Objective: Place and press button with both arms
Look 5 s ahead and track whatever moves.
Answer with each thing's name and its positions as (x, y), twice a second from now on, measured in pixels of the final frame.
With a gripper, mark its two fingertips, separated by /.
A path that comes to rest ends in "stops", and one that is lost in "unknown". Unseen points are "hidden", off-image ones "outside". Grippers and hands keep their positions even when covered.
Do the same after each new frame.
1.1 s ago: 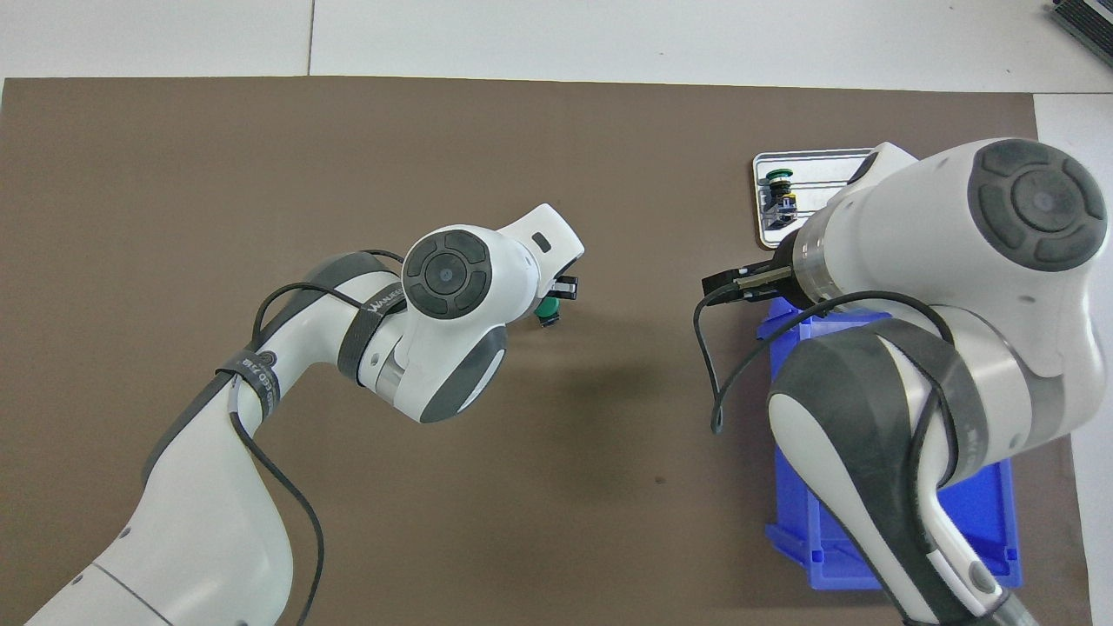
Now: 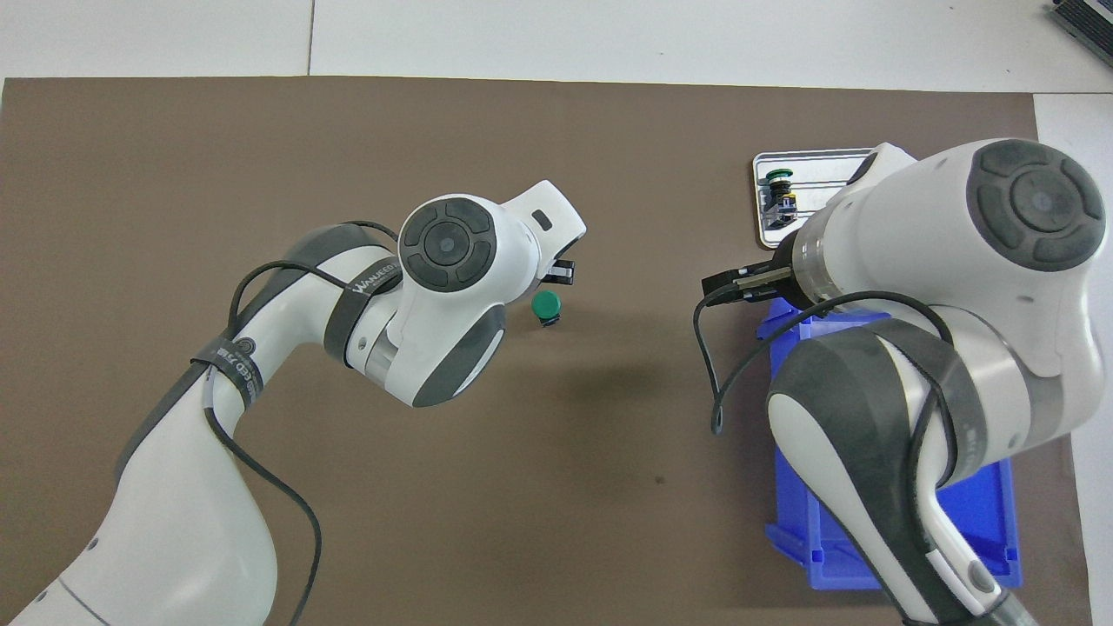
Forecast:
green push button: (548, 311) (548, 311) (548, 311) hidden hidden hidden (657, 228) (715, 265) (790, 313) (865, 361) (868, 370)
robot's left gripper: (533, 271)/(532, 271) (416, 239)/(410, 239) (236, 271)/(174, 263) (163, 274)/(61, 265) (235, 268)/(146, 261) (241, 268)/(155, 263) (223, 265)/(137, 262) stops
robot's right gripper: (799, 277)/(722, 292) (743, 271)/(669, 290) (621, 251)/(559, 275) (570, 282)/(515, 309) (568, 293)/(526, 314) (562, 288)/(537, 300) (679, 226)/(648, 234) (876, 233)/(842, 235) (893, 315)/(864, 316) (893, 360)/(866, 362) (883, 367)/(856, 368)

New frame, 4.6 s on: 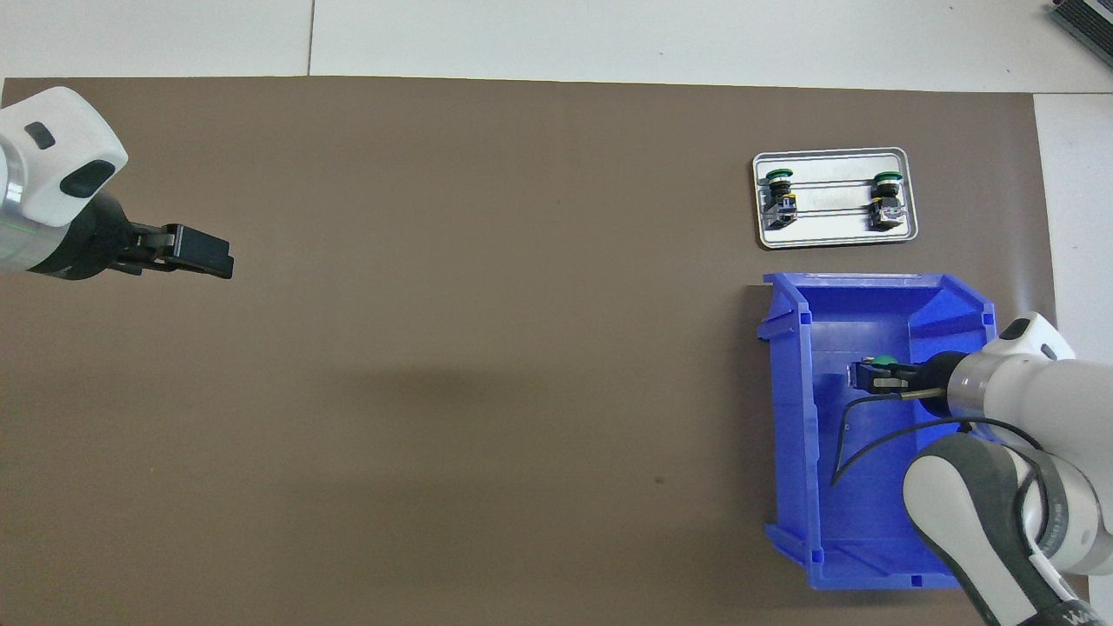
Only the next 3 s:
robot's right gripper: (889, 365)/(863, 366) (883, 367)/(854, 368) (915, 350)/(852, 353) (978, 306)/(903, 307) (1066, 273)/(969, 273) (981, 276)/(885, 276) (1047, 262)/(950, 266)

